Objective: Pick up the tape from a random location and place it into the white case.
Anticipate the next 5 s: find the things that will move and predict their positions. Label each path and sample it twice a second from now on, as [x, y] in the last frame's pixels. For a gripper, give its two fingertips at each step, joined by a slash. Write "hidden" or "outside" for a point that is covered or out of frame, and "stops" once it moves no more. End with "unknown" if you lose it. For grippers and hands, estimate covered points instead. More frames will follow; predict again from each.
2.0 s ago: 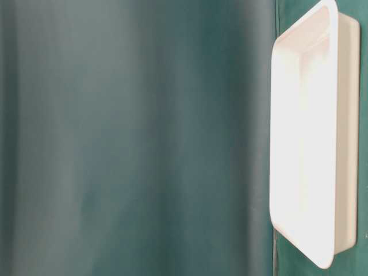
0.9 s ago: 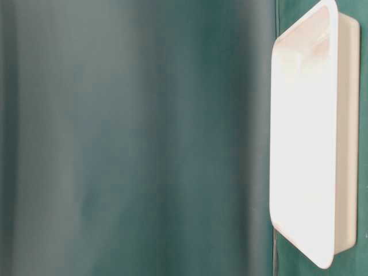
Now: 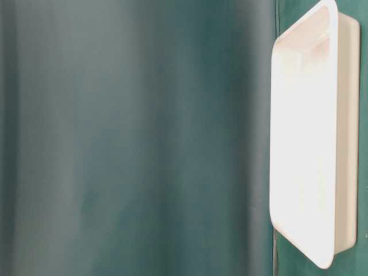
robot's left gripper: outside outside [88, 204]/[55, 245] [77, 67]/[37, 56] [113, 25]/outside [183, 31]/[186, 2] [190, 32]/[197, 4] [190, 31]/[197, 2] [230, 22]/outside [311, 27]/outside outside

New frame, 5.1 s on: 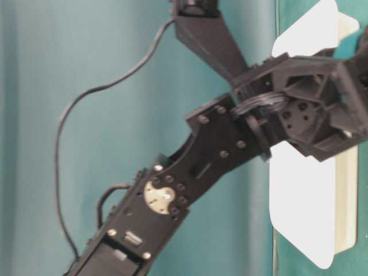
white tape roll: hidden hidden hidden [357, 56] [249, 52] [199, 51] [187, 51] [190, 60] [184, 94] [182, 126] [182, 134]
robot's left gripper: outside outside outside outside [240, 39]/[245, 33] [175, 38]/[176, 33] [175, 38]/[176, 33] [179, 51]/[180, 47] [176, 84]/[176, 80] [175, 119]/[175, 114] [175, 124]/[176, 119]

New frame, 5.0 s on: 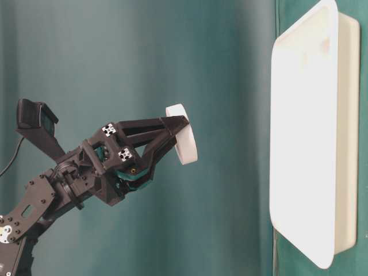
white tape roll: [182, 134] [182, 134] [192, 137] [246, 138] [280, 142] [306, 147] [311, 148] stops
robot's left gripper: [175, 124]/[176, 119] [175, 124]/[175, 119] [180, 126]/[180, 120] [244, 127]/[247, 122] [300, 138]/[306, 132] [301, 136]/[308, 130] [294, 142]/[317, 123] [215, 138]/[226, 120] [178, 144]/[183, 127] [180, 124]/[186, 115] [146, 183]/[144, 189]

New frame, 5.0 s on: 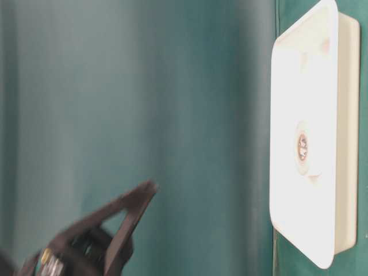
robot's left gripper: [147, 180]/[145, 186] [105, 269]/outside outside outside stops
robot's right gripper: outside outside outside outside outside outside outside/[164, 29] [162, 115]/[162, 133] [157, 245]/[157, 230] [194, 254]/[190, 233] [271, 232]/[246, 211]

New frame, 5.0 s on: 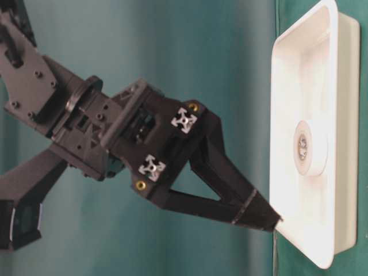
blue tape roll: hidden hidden hidden hidden hidden hidden hidden hidden hidden [253, 192] [185, 189]
robot's right gripper: [271, 232]/[246, 211] [273, 228]/[247, 208] [273, 229]/[247, 208] [319, 230]/[281, 209] outside/[341, 218] outside outside outside outside [267, 197]/[254, 191] [176, 192]/[171, 187]

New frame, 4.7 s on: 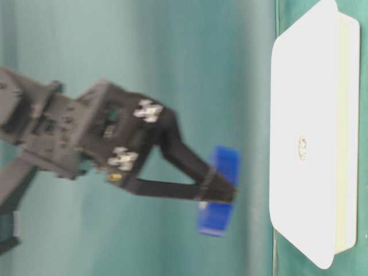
blue tape roll: [219, 191] [162, 188] [161, 187] [161, 186] [161, 186] [166, 170] [174, 138] [181, 91] [180, 76] [179, 78] [208, 79]
robot's right gripper: [226, 197]/[217, 192] [162, 193]/[158, 187] [163, 192]/[158, 186] [163, 192]/[158, 187] [162, 192]/[158, 187] [166, 183]/[161, 175] [175, 168]/[171, 159] [183, 100]/[179, 94] [182, 89]/[178, 83] [182, 90]/[178, 84] [187, 90]/[183, 85]

